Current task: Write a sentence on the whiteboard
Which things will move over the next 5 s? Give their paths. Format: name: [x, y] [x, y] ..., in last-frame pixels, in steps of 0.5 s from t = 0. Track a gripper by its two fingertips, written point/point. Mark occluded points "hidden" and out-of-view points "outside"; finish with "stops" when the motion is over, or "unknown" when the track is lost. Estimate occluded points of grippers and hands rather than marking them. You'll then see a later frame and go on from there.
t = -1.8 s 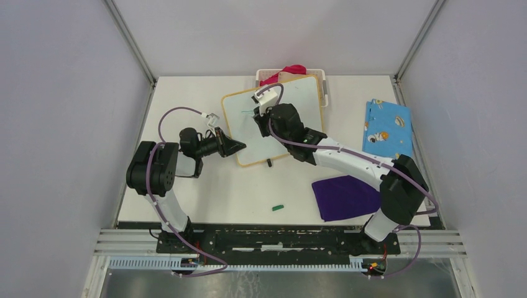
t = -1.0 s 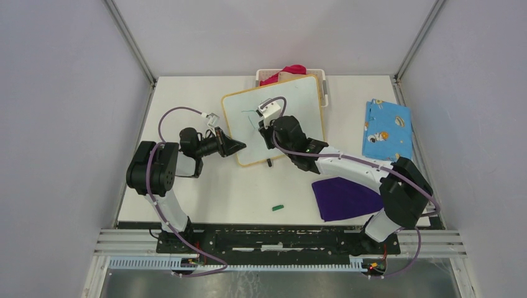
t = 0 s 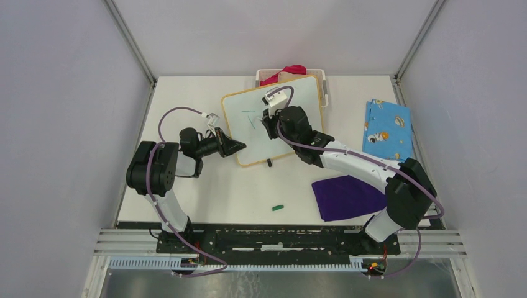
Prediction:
green marker: [265, 120] [266, 122] [268, 128] [271, 124] [269, 123] [267, 121] [266, 120] [270, 123] [272, 119] [275, 111] [274, 111]
robot's right gripper: [264, 119]/[266, 118] [265, 121]/[267, 120] [268, 128]/[270, 127] [270, 124]/[272, 123] [267, 120]/[269, 119] [264, 121]/[266, 120] [266, 120]/[268, 119] [270, 122]/[272, 121] [272, 124]/[273, 123] [272, 108]/[274, 107] [272, 110]/[274, 109]

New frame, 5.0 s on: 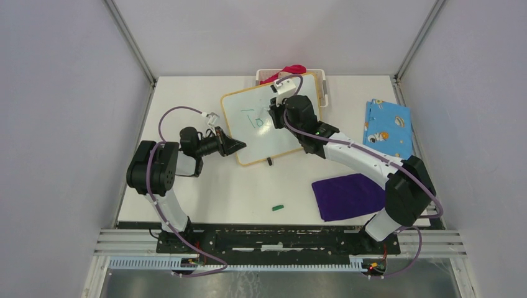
green marker: [273, 111] [277, 122] [284, 122] [286, 118] [285, 115] [284, 114] [282, 115] [282, 120] [285, 117] [284, 113] [284, 112]
robot's right gripper: [272, 110]/[274, 109] [276, 120]/[278, 119] [283, 124]/[285, 123] [283, 112]/[285, 112] [283, 112]/[285, 112] [282, 114]/[284, 113] [280, 113]/[282, 113] [281, 120]/[283, 119] [283, 117]/[285, 116] stops

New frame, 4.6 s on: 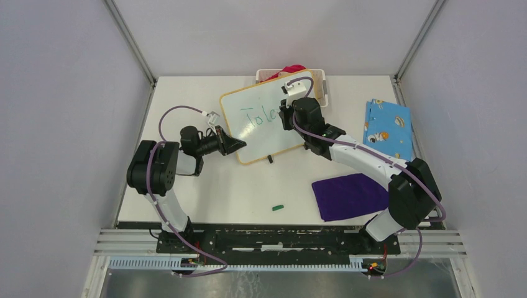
green marker: [283, 113] [284, 112] [285, 111] [286, 112] [288, 116] [289, 113] [291, 107] [291, 112] [292, 118] [286, 124] [281, 121]
robot's right gripper: [282, 112]/[284, 111] [283, 118]/[285, 117] [286, 116]/[288, 115] [284, 109]/[286, 108] [286, 114]/[288, 113] [290, 116]/[292, 116] [289, 105]/[291, 104] [289, 107]/[291, 107] [291, 118]/[293, 117] [283, 124]/[285, 123] [279, 118]/[281, 117]

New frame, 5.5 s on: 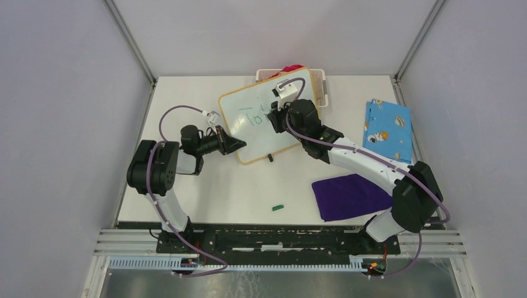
green marker: [273, 115] [271, 117] [271, 116] [277, 114] [287, 109] [293, 102] [293, 102] [294, 104] [298, 103] stops
robot's right gripper: [270, 113]/[272, 112] [269, 115]/[271, 114] [269, 116]/[271, 115] [274, 113]/[276, 112] [286, 103]/[288, 102] [292, 101]/[294, 100] [291, 101]/[293, 100] [292, 104]/[294, 104] [298, 101]/[300, 100] stops

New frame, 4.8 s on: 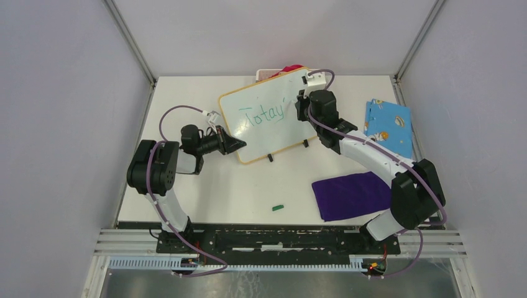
green marker: [299, 103] [298, 105] [298, 108] [300, 109] [300, 111] [298, 114] [290, 128] [268, 150] [257, 146] stops
robot's right gripper: [298, 103]/[301, 102] [295, 104]/[297, 103] [297, 108]/[299, 107] [300, 109]/[302, 108] [299, 111]/[301, 110] [292, 114]/[294, 114] [284, 129]/[286, 127] [266, 148]/[268, 146] [258, 143]/[260, 142] stops

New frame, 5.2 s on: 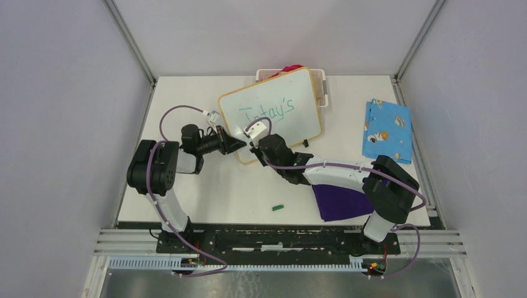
green marker: [254, 150] [256, 149] [257, 144] [259, 146] [260, 151] [256, 155] [257, 154] [268, 145] stops
robot's right gripper: [259, 148]/[261, 146] [262, 149]/[263, 147] [260, 139]/[262, 138] [262, 143]/[264, 142] [265, 151]/[266, 150] [259, 157]/[261, 156] [255, 158]/[256, 157] [271, 143]/[273, 142] [267, 141]/[268, 140] [266, 143]/[268, 142] [268, 148]/[270, 146]

